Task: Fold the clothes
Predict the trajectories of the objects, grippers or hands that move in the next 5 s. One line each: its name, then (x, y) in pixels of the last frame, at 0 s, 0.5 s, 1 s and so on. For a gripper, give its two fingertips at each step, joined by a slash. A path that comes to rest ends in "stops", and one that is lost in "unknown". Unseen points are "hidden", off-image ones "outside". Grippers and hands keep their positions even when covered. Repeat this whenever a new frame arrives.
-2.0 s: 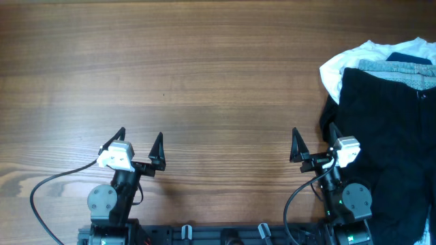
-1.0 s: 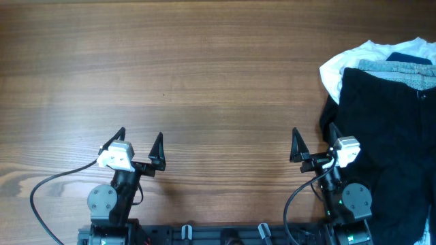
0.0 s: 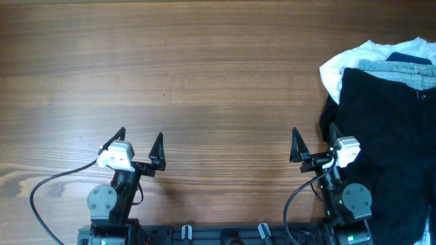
robot's left gripper: (124, 129)/(158, 134) (124, 129)/(158, 134) (124, 129)/(158, 134) (124, 129)/(158, 134) (124, 129)/(158, 134) (127, 127)/(162, 135) (101, 100)/(142, 100) (109, 74)/(147, 71) (111, 82)/(149, 79) (112, 89)/(150, 85) (112, 88)/(150, 85)
robot's right gripper: (295, 130)/(330, 126) (295, 130)/(330, 126) (295, 130)/(330, 126) (295, 130)/(330, 126) (295, 130)/(330, 126) (293, 130)/(326, 124) (291, 93)/(330, 89) (333, 45)/(368, 58) (347, 76)/(370, 93) (344, 79)/(370, 93) (340, 76)/(368, 89)

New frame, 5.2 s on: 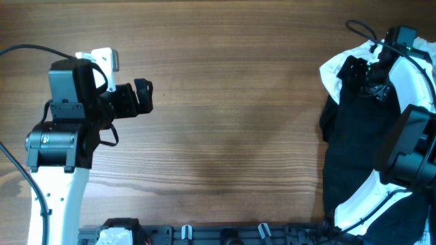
black shorts: (386, 148) (386, 148) (386, 148) (386, 148) (384, 146) (377, 135) (373, 135) (369, 133) (358, 120) (337, 117) (310, 125)
robot's left gripper: (112, 88)/(150, 84) (112, 86)/(150, 82) (113, 86)/(151, 82) (104, 72)/(144, 68) (110, 80)/(148, 74) (99, 77)/(139, 70) (77, 76)/(120, 65) (100, 75)/(139, 68) (105, 73)/(143, 65) (70, 71)/(114, 59) (92, 63)/(133, 55)
robot's right gripper: (343, 73)/(370, 89) (346, 81)/(364, 92) (365, 77)/(365, 77) (348, 33)/(366, 40) (343, 84)/(353, 90) (354, 21)/(354, 21) (221, 61)/(238, 59) (309, 70)/(337, 79) (339, 53)/(339, 53) (187, 81)/(190, 79) (250, 52)/(274, 53)

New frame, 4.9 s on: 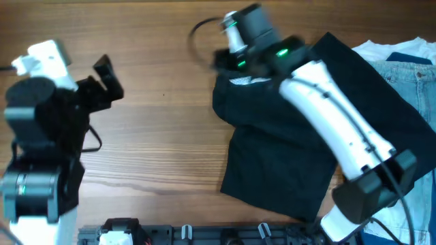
black shorts: (310, 125) (310, 125) (283, 123) (171, 113) (158, 114) (171, 111) (191, 106) (191, 106) (203, 107) (214, 108) (214, 108)
robot's left gripper: (63, 70)/(109, 58) (201, 69)/(223, 71) (218, 85)/(218, 85) (65, 101)/(71, 96) (72, 86)/(91, 74) (75, 78)/(104, 65) (75, 79)/(105, 65) (80, 81)/(111, 67) (78, 78)/(111, 65) (116, 85)/(139, 80) (137, 96)/(151, 97)
robot's right gripper: (218, 64)/(243, 60) (296, 40)/(321, 47) (296, 46)/(320, 53) (297, 54)/(324, 61) (252, 55)/(268, 60) (259, 49)/(259, 49) (297, 65)/(307, 76) (247, 147)/(261, 146) (275, 153)/(275, 153) (293, 115)/(313, 122) (285, 111)/(304, 117)

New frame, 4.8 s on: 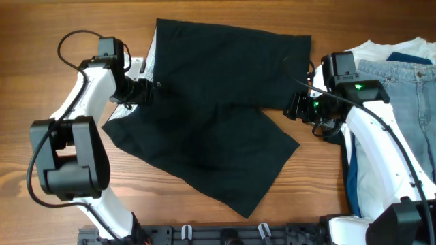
black shorts: (214, 108) (214, 108) (206, 108) (198, 108) (197, 108) (197, 108) (197, 108) (196, 107) (191, 106) (186, 106) (184, 105)
robot's left gripper: (135, 95)/(152, 96) (137, 98)/(148, 98) (146, 104)/(146, 104) (114, 86)/(115, 85) (108, 92)/(120, 89) (116, 92)/(120, 91) (126, 95)/(131, 94) (133, 92)/(133, 92) (128, 90)/(128, 90) (110, 91)/(115, 89) (91, 83)/(106, 78)
robot's right gripper: (285, 111)/(304, 117) (285, 111)/(304, 117) (285, 110)/(304, 116) (285, 112)/(307, 118) (270, 139)/(279, 141) (272, 140)/(287, 144) (281, 147)/(291, 151) (279, 137)/(285, 139) (280, 138)/(280, 138) (277, 135)/(284, 138) (274, 85)/(284, 91)

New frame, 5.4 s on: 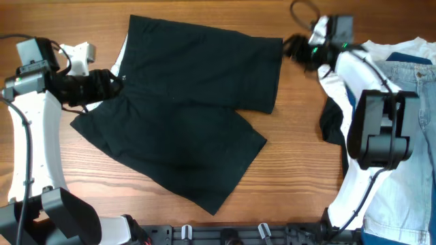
black shorts: (184, 105) (195, 101) (214, 94) (215, 95) (211, 98) (206, 101) (206, 102) (206, 102) (206, 102) (205, 100) (201, 94)
robot's left gripper: (105, 88)/(122, 84) (110, 86)/(128, 83) (104, 87)/(123, 84) (106, 106)/(119, 102) (91, 140)/(91, 140) (98, 139)/(98, 139) (108, 137)/(112, 134) (108, 137)/(112, 133) (108, 137)/(112, 133) (106, 134)/(106, 134) (89, 135)/(89, 135)
robot's right gripper: (283, 43)/(297, 52) (279, 37)/(280, 38) (312, 14)/(325, 26) (290, 59)/(311, 68) (277, 120)/(295, 125) (287, 129)/(287, 129) (274, 140)/(297, 145) (248, 193)/(268, 193) (251, 186)/(258, 187) (267, 166)/(267, 166) (286, 129)/(286, 129)

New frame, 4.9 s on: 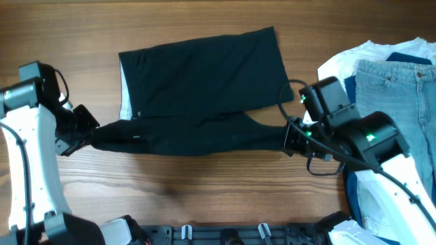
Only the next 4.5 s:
black shorts: (201, 97) (202, 81) (201, 78) (200, 80) (200, 80) (200, 80) (211, 76) (228, 71) stops
robot's left gripper: (92, 140)/(92, 140) (88, 85)/(88, 85) (101, 60)/(102, 60) (81, 88)/(105, 71) (104, 101)/(123, 88) (104, 103)/(125, 89) (104, 103)/(125, 89) (103, 103)/(125, 88) stops
robot's right gripper: (283, 140)/(283, 140) (283, 70)/(283, 70) (275, 48)/(275, 48) (280, 60)/(305, 74) (266, 47)/(282, 50) (253, 32)/(267, 33) (276, 21)/(277, 21) (299, 19)/(313, 25) (296, 67)/(314, 73) (285, 118)/(291, 119)

